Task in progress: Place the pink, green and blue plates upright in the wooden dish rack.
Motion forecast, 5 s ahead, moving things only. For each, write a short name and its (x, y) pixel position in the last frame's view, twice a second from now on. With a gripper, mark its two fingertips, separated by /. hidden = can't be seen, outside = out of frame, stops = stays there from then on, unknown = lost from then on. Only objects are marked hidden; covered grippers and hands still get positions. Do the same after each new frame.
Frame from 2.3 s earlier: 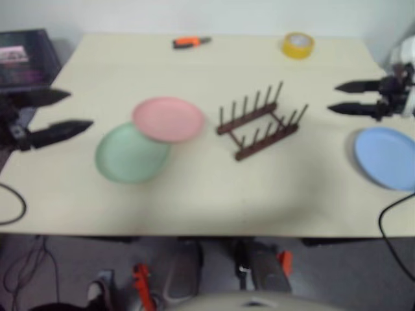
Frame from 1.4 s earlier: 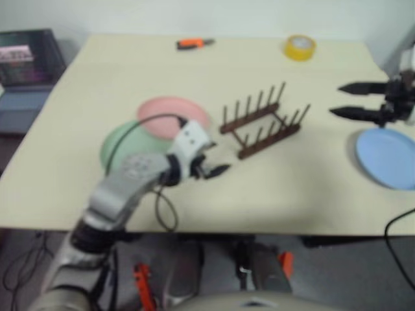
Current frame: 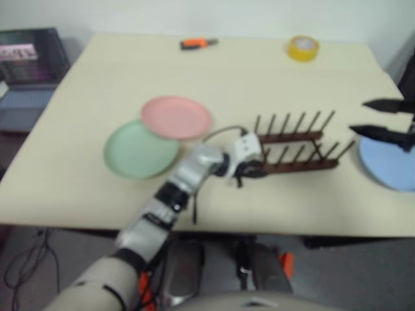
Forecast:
brown wooden dish rack: (298, 147) (302, 146) (303, 144) (303, 144) (295, 140) (287, 126) (282, 116) (279, 115) (281, 114) stops
pink plate: (176, 117) (175, 117) (173, 117) (174, 118) (171, 119) (170, 120) (168, 120) (169, 120) (170, 119) (171, 118) (176, 120)
green plate: (142, 148) (140, 149) (139, 149) (139, 150) (137, 150) (135, 151) (133, 153) (134, 151) stops
blue plate: (397, 161) (395, 160) (393, 159) (393, 159) (384, 154) (384, 154) (386, 155) (384, 155) (386, 155) stops
left gripper: (266, 163)/(268, 173) (265, 155)/(269, 170) (260, 142)/(265, 165) (272, 169)/(277, 182) (275, 169)/(278, 176) (268, 146)/(270, 152) (257, 135)/(260, 141) (229, 123)/(236, 135) (199, 118)/(204, 126) (169, 113)/(173, 117) (147, 113)/(149, 110)
right gripper: (362, 104)/(348, 127) (370, 129)/(356, 150) (377, 153)/(362, 172) (352, 174)/(340, 181) (326, 167)/(319, 169) (313, 146)/(308, 148) (298, 142)/(293, 146) (277, 141)/(268, 157) (267, 128)/(257, 151) (256, 116)/(247, 144) (250, 109)/(241, 140)

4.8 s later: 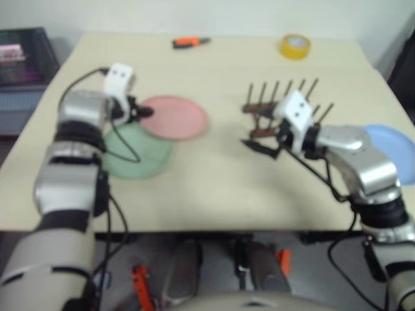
pink plate: (172, 117) (179, 105) (182, 81) (198, 80) (202, 83) (206, 86) (265, 55) (337, 29) (329, 49) (327, 63) (327, 71)
left gripper: (151, 110)/(154, 112) (148, 91)/(151, 89) (151, 55)/(154, 53) (171, 47)/(175, 45) (179, 42)/(185, 43) (187, 38)/(195, 41) (185, 52)/(197, 66) (188, 91)/(205, 115) (196, 107)/(211, 132) (193, 111)/(209, 135) (191, 111)/(207, 135)
right gripper: (250, 109)/(241, 141) (241, 101)/(229, 133) (227, 88)/(210, 122) (205, 99)/(192, 129) (206, 108)/(198, 125) (208, 117)/(204, 122) (272, 62)/(269, 66) (352, 5)/(349, 7) (341, 37)/(337, 40) (337, 53)/(333, 55) (340, 48)/(333, 52)

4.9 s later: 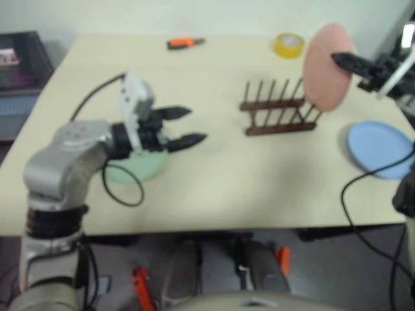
pink plate: (328, 67) (323, 84) (321, 84) (324, 85) (324, 86) (322, 87) (319, 86) (317, 85) (317, 85) (320, 85) (316, 84)
green plate: (133, 152) (133, 152) (129, 153) (134, 149) (146, 139) (168, 122) (179, 111) (185, 101) (198, 87) (234, 29) (306, 37)
left gripper: (192, 111)/(207, 135) (188, 110)/(204, 135) (120, 112)/(142, 131) (92, 135)/(113, 143) (110, 129)/(119, 131) (137, 109)/(140, 106) (148, 97)/(151, 94) (150, 85)/(158, 85) (140, 75)/(167, 89) (126, 85)/(151, 114) (181, 120)/(194, 152)
right gripper: (335, 54)/(331, 56) (364, 26)/(340, 34) (302, 31)/(286, 44) (219, 84)/(206, 114) (215, 103)/(205, 133) (199, 125)/(195, 156) (196, 129)/(193, 144) (196, 129)/(193, 134) (202, 114)/(199, 118) (239, 55)/(235, 58) (309, 38)/(306, 40)

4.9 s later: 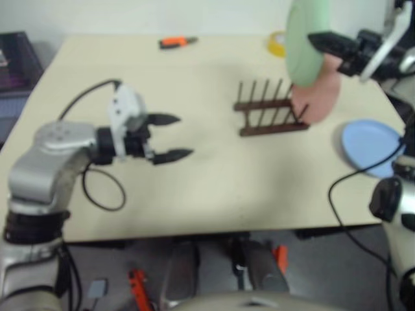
pink plate: (316, 84) (316, 84) (316, 84) (317, 85) (325, 88) (318, 87) stops
green plate: (308, 34) (298, 49) (290, 66) (287, 79) (293, 85) (287, 84) stops
blue plate: (376, 149) (376, 149) (376, 149) (376, 149) (383, 154) (377, 151) (375, 153) (379, 129) (412, 23) (294, 6) (258, 44)
left gripper: (181, 119)/(194, 151) (183, 123)/(196, 154) (184, 128)/(196, 159) (184, 128)/(196, 159) (212, 132)/(221, 165) (248, 136)/(255, 171) (255, 135)/(263, 170) (249, 122)/(261, 157) (243, 84)/(257, 122) (186, 91)/(209, 121) (185, 114)/(206, 143)
right gripper: (311, 35)/(307, 37) (302, 49)/(298, 51) (296, 64)/(292, 65) (302, 63)/(293, 66) (351, 98)/(333, 112) (364, 146)/(345, 161) (358, 157)/(346, 167) (353, 154)/(348, 157) outside (316, 0)/(313, 0) (269, 27)/(265, 30)

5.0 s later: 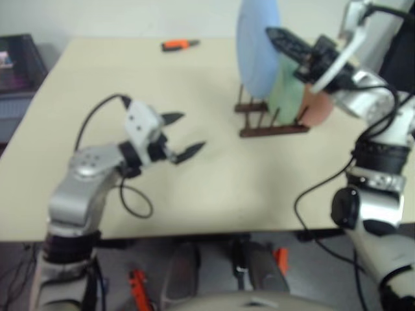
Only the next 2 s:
pink plate: (317, 86) (317, 86) (320, 87) (323, 88) (326, 88)
green plate: (285, 84) (285, 84) (289, 86) (295, 88) (298, 89)
blue plate: (258, 44) (258, 61) (261, 73) (264, 84) (266, 90)
left gripper: (185, 114)/(206, 143) (182, 117)/(204, 145) (178, 116)/(199, 145) (174, 115)/(194, 145) (149, 101)/(172, 133)
right gripper: (269, 27)/(265, 30) (266, 48)/(262, 50) (285, 50)/(279, 54) (310, 46)/(300, 54) (346, 70)/(334, 81)

